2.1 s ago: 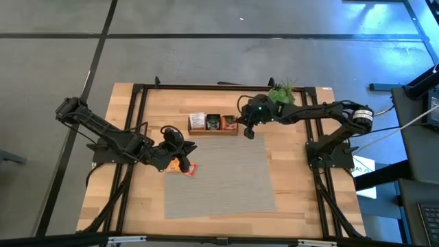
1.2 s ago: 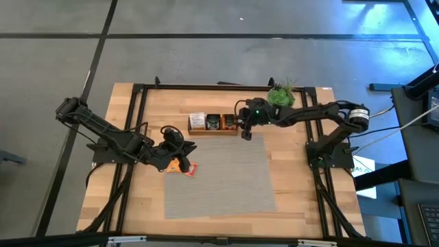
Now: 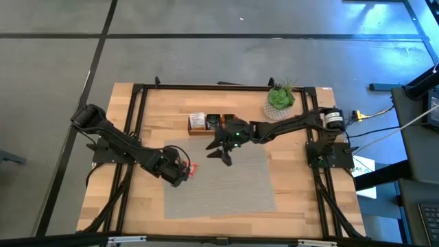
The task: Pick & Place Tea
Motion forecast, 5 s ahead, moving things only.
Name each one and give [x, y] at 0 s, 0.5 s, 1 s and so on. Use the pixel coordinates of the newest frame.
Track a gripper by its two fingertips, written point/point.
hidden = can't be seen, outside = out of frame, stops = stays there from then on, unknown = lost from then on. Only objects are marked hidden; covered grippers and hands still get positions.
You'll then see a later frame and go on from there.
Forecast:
robot's left gripper: [176, 170]/[178, 171] [170, 170]/[173, 171] [165, 164]/[168, 164] [176, 162]/[179, 163] [183, 160]/[185, 161] [182, 163]/[184, 163] [179, 165]/[181, 165] [180, 167]/[182, 167] [183, 167]/[185, 167] stops
robot's right gripper: [208, 156]/[207, 150] [198, 163]/[197, 153] [200, 165]/[199, 157] [198, 165]/[197, 158] [196, 168]/[195, 162] [192, 173]/[191, 166] [194, 174]/[193, 167] stops

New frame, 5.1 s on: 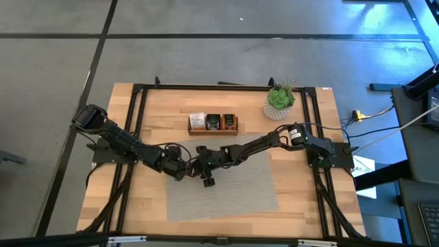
red-orange tea packet: [191, 170] [193, 169] [195, 171] [198, 172] [199, 173] [201, 174] [202, 174] [204, 174] [206, 169] [221, 123] [223, 122]
robot's left gripper: [183, 169]/[184, 169] [184, 169]/[184, 169] [185, 170]/[185, 170] [191, 170]/[191, 170] [192, 170]/[192, 170] [194, 171]/[194, 171] [194, 171]/[194, 171] [196, 170]/[196, 170] [195, 169]/[197, 171] [195, 157]/[198, 159] [195, 152]/[199, 154]
robot's right gripper: [195, 173]/[194, 166] [195, 172]/[194, 164] [206, 167]/[204, 160] [206, 164]/[204, 156] [201, 170]/[199, 162] [198, 169]/[197, 161] [199, 172]/[197, 166] [200, 170]/[200, 168] [203, 165]/[203, 164] [219, 120]/[219, 120] [232, 116]/[232, 116]

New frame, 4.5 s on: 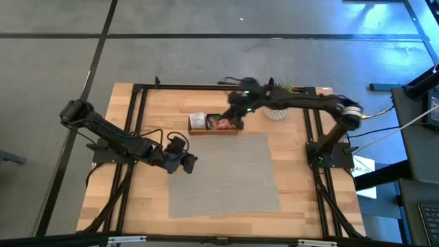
robot's left gripper: [195, 157]/[198, 159] [195, 152]/[199, 154] [195, 151]/[199, 154] [195, 153]/[199, 155] [195, 155]/[198, 158] [175, 162]/[180, 164] [168, 170]/[172, 172] [167, 165]/[171, 168] [170, 170]/[174, 173] stops
robot's right gripper: [219, 120]/[219, 120] [232, 116]/[232, 116] [231, 118]/[231, 118] [231, 123]/[231, 122] [231, 125]/[232, 121] [227, 127]/[227, 121] [205, 148]/[205, 142] [183, 153]/[183, 148] [179, 157]/[181, 152] [180, 162]/[182, 157] [181, 161]/[184, 156]

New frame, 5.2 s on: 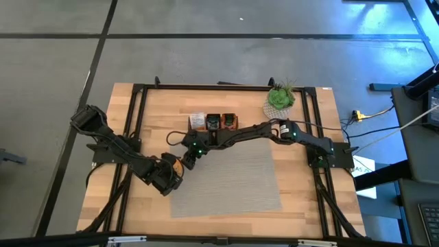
orange tea packet: [176, 166] [178, 168] [178, 168] [178, 168] [179, 165] [205, 127] [216, 142] [207, 153] [197, 156] stops
robot's left gripper: [172, 171]/[176, 175] [173, 173]/[177, 176] [173, 173]/[177, 176] [173, 173]/[177, 176] [175, 172]/[178, 175] [182, 162]/[184, 164] [191, 134]/[186, 134] [192, 132]/[187, 133] [197, 145]/[194, 144] [196, 150]/[193, 149] [194, 150]/[194, 150]
robot's right gripper: [181, 160]/[184, 155] [180, 163]/[183, 159] [180, 166]/[182, 162] [179, 165]/[180, 163] [181, 161]/[181, 161] [203, 133]/[203, 133] [232, 137]/[232, 137] [212, 144]/[212, 144] [203, 157]/[203, 157] [202, 152]/[201, 152] [202, 152]/[202, 151]

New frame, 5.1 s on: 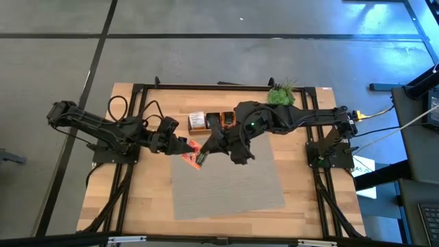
orange tea packet: [195, 155] [200, 139] [205, 123] [209, 120] [209, 121] [200, 115] [198, 114] [203, 112] [228, 105] [226, 119] [224, 121]
robot's left gripper: [195, 150]/[194, 150] [198, 136]/[198, 136] [197, 115]/[197, 115] [203, 117]/[203, 117] [204, 119]/[204, 119] [195, 112]/[195, 112] [194, 113]/[194, 114] [197, 112]/[197, 114] [197, 123]/[199, 127] [187, 147]/[190, 149] [186, 159]/[189, 162]
robot's right gripper: [203, 152]/[201, 151] [215, 134]/[212, 122] [222, 134]/[219, 124] [223, 129]/[221, 119] [221, 125]/[220, 115] [208, 118]/[207, 107] [202, 115]/[202, 111] [206, 114]/[206, 113] [230, 105]/[230, 105] [231, 119]/[231, 119] [231, 122]/[231, 122]

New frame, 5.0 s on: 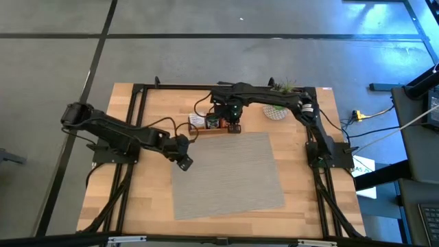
robot's left gripper: [186, 159]/[189, 162] [180, 161]/[183, 164] [177, 157]/[180, 159] [178, 154]/[181, 156] [178, 150]/[181, 152] [182, 149]/[184, 151] [178, 161]/[180, 164] [176, 152]/[178, 155] [175, 153]/[178, 155] [200, 145]/[200, 150] [186, 148]/[184, 153]
robot's right gripper: [231, 122]/[231, 122] [229, 123]/[229, 123] [231, 126]/[231, 125] [232, 127]/[232, 125] [231, 120]/[232, 116] [228, 114]/[229, 110] [226, 107]/[227, 103] [243, 92]/[245, 88] [256, 89]/[258, 84] [249, 124]/[250, 119] [269, 139]/[268, 135]

